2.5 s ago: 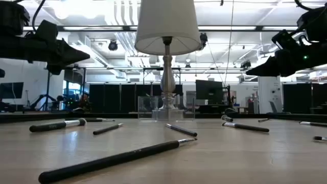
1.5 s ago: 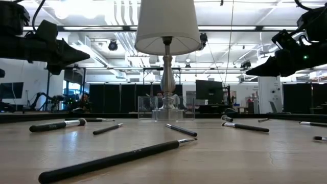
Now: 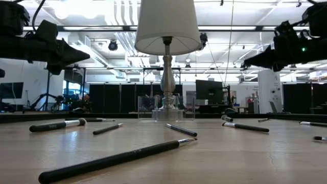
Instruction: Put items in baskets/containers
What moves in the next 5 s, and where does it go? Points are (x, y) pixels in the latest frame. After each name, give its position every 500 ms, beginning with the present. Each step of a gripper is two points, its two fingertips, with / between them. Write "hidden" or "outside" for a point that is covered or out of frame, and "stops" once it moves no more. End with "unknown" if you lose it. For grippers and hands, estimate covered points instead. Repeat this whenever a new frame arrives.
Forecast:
black makeup brush with silver ferrule: (246, 127) (246, 127) (246, 127) (246, 127) (246, 127) (246, 127) (246, 127) (244, 121) (240, 111) (233, 101) (212, 87)
robot's left gripper: (88, 61)/(88, 61) (88, 58)/(88, 58) (88, 49)/(88, 49) (88, 48)/(88, 48) (90, 50)/(90, 50) (92, 60)/(92, 60) (92, 59)/(92, 59) (92, 59)/(92, 59) (92, 59)/(92, 59) (92, 59)/(92, 59) (91, 63)/(91, 63)
robot's right gripper: (244, 61)/(244, 61) (243, 45)/(243, 46) (234, 60)/(234, 60) (214, 74)/(214, 74) (215, 83)/(215, 83) (218, 88)/(218, 88) (222, 113)/(227, 115) (228, 124)/(233, 124) (229, 127)/(230, 126) (197, 74)/(198, 74) (187, 64)/(187, 64)

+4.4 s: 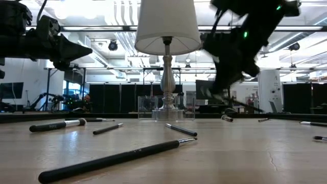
black makeup brush with silver ferrule: (238, 103) (216, 90) (194, 77) (180, 80) (183, 100) (183, 104) (183, 104) (183, 104) (183, 104) (183, 103) (188, 98)
robot's right gripper: (208, 88)/(209, 89) (187, 60)/(187, 60) (184, 52)/(185, 52) (181, 67)/(181, 67) (181, 77)/(181, 77) (185, 81)/(185, 81) (188, 80)/(189, 81) (175, 91)/(180, 93) (170, 92)/(174, 94) (172, 93)/(172, 94) (180, 83)/(181, 83)

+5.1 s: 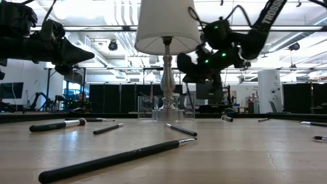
black makeup brush with silver ferrule: (190, 96) (191, 94) (193, 92) (195, 89) (194, 89) (190, 95) (190, 99) (192, 101) (194, 102) stops
clear acrylic organizer: (167, 108) (169, 108) (171, 108) stops
robot's left gripper: (93, 64)/(93, 64) (94, 64)/(94, 64) (94, 64)/(94, 64) (94, 64)/(94, 64) (94, 64)/(94, 64) (94, 64)/(94, 64) (94, 64)/(94, 64) (94, 68)/(94, 68) (89, 82)/(89, 82) (103, 87)/(103, 87) (110, 105)/(110, 106)
robot's right gripper: (184, 80)/(184, 80) (195, 79)/(196, 80) (193, 77)/(194, 77) (193, 73)/(193, 74) (193, 74)/(193, 74) (192, 80)/(192, 81) (186, 82)/(188, 84) (189, 76)/(192, 77) (202, 70)/(202, 70) (207, 67)/(207, 67) (207, 68)/(207, 68)

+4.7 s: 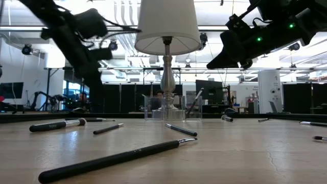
slim black makeup brush: (91, 120) (91, 120) (91, 120) (90, 121) (81, 120) (83, 119) (83, 120) (83, 121) (73, 121) (60, 122) (61, 122)
robot's left gripper: (105, 96)/(105, 96) (109, 108)/(109, 109) (108, 117)/(109, 117) (106, 124)/(106, 124) (103, 116)/(103, 116) (107, 88)/(107, 88) (104, 110)/(104, 111) (105, 117)/(104, 118) (102, 115)/(102, 116) (92, 118)/(90, 119) (78, 111)/(78, 112)

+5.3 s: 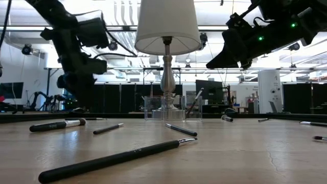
slim black makeup brush: (61, 122) (61, 122) (61, 122) (61, 122) (61, 122) (61, 122) (68, 115) (86, 99) (104, 82) (104, 96) (99, 116)
robot's left gripper: (89, 107)/(91, 107) (83, 117)/(86, 117) (85, 117)/(87, 117) (86, 120)/(88, 119) (80, 118)/(83, 118) (79, 119)/(81, 119) (78, 123)/(80, 123) (82, 116)/(82, 116) (109, 74)/(109, 74) (126, 39)/(126, 39) (132, 58)/(132, 58)

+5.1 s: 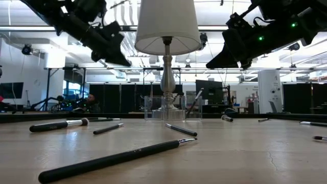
slim black makeup brush: (98, 120) (110, 121) (121, 121) (127, 122) (133, 122) (138, 122) (140, 123) stops
robot's left gripper: (128, 66)/(128, 66) (114, 95)/(114, 95) (120, 109)/(122, 109) (102, 110)/(104, 109) (96, 101)/(97, 101) (92, 104)/(92, 104) (92, 113)/(92, 113) (92, 115)/(92, 115) (92, 116)/(92, 116) (93, 119)/(93, 119) (87, 109)/(87, 109)

